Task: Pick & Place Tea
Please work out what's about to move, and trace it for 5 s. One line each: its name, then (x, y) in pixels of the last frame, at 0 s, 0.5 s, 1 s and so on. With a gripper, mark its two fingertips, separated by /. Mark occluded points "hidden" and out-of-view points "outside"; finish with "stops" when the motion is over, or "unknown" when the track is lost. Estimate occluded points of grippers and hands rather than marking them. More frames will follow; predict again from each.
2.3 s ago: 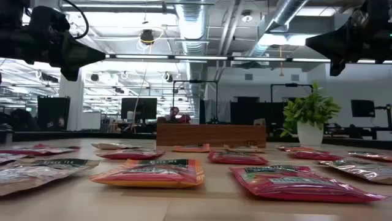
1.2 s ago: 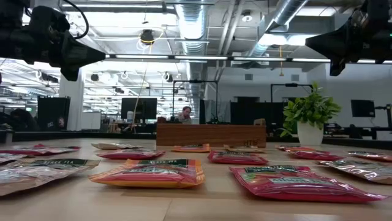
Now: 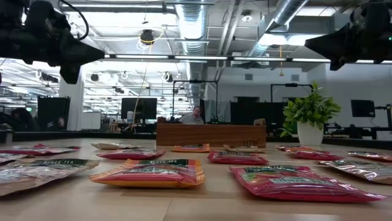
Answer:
robot's left gripper: (104, 51)/(104, 51) (102, 28)/(102, 28) (103, 34)/(103, 34) (103, 61)/(103, 61) (102, 67)/(102, 67) stops
robot's right gripper: (304, 45)/(304, 45) (314, 13)/(314, 13) (302, 27)/(302, 27) (307, 47)/(307, 47) (310, 85)/(310, 85) (301, 117)/(300, 116) (292, 133)/(291, 133) (292, 140)/(290, 140) (299, 155)/(297, 154) (298, 148)/(297, 148) (302, 148)/(302, 148)

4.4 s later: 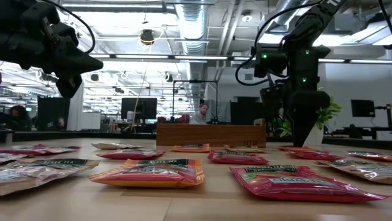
orange tea packet: (297, 149) (300, 149) (301, 146) (293, 124) (266, 105) (242, 94) (238, 104) (239, 107) (242, 119) (241, 126) (240, 127)
robot's right gripper: (297, 148)/(296, 148) (301, 148)/(301, 148) (305, 144)/(305, 144) (298, 109)/(298, 109) (260, 66)/(260, 66) (242, 85)/(242, 85) (237, 89)/(237, 89) (237, 91)/(237, 91) (239, 106)/(239, 106) (242, 111)/(242, 111) (243, 112)/(243, 112)

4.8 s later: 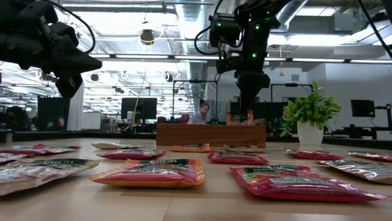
orange tea packet: (374, 156) (374, 156) (374, 156) (374, 156) (374, 156) (374, 156) (373, 156) (371, 155) (370, 154) (347, 123) (306, 100)
robot's right gripper: (242, 112)/(242, 112) (241, 112)/(241, 112) (240, 113)/(240, 112) (274, 101)/(270, 100) (325, 92)/(318, 96) (358, 123)/(347, 125) (365, 153)/(353, 151) (365, 158)/(355, 157) (363, 156)/(362, 156) (336, 118)/(336, 118) (267, 73)/(267, 73)

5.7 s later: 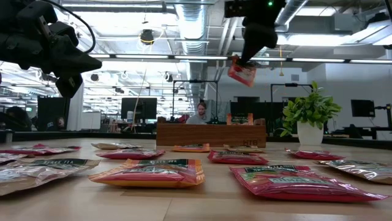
orange tea packet: (242, 71) (242, 86) (242, 100) (242, 115) (241, 117) (240, 119) (240, 122) (240, 127) (239, 130) stops
robot's right gripper: (241, 64)/(241, 64) (237, 94)/(237, 94) (238, 105)/(238, 105) (239, 106)/(239, 106) (238, 108)/(238, 108) (237, 109)/(237, 109) (237, 111)/(236, 107) (254, 101)/(251, 97) (297, 76)/(291, 80) (385, 92)/(371, 97) outside

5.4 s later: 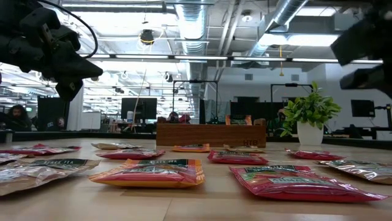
orange tea packet: hidden hidden hidden hidden hidden hidden (285, 89) (249, 95) (239, 107) (242, 116) (243, 122)
robot's right gripper: outside outside outside outside outside (328, 88)/(328, 88) (276, 79)/(276, 79) (247, 89)/(247, 89) (239, 100)/(239, 100) (241, 116)/(241, 116) (241, 116)/(241, 116)

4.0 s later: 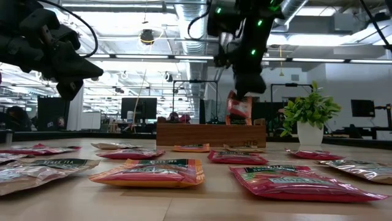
orange tea packet: (239, 107) (242, 116) (243, 122) (243, 124) (244, 125) (245, 126) (247, 127) stops
robot's right gripper: (239, 100)/(239, 100) (241, 116)/(241, 116) (241, 116)/(241, 116) (242, 116)/(242, 116) (242, 117)/(241, 112) (242, 112)/(240, 107) (242, 109)/(241, 103) (248, 116)/(247, 111) (248, 116)/(248, 113) (249, 115)/(249, 115) (256, 117)/(255, 117)

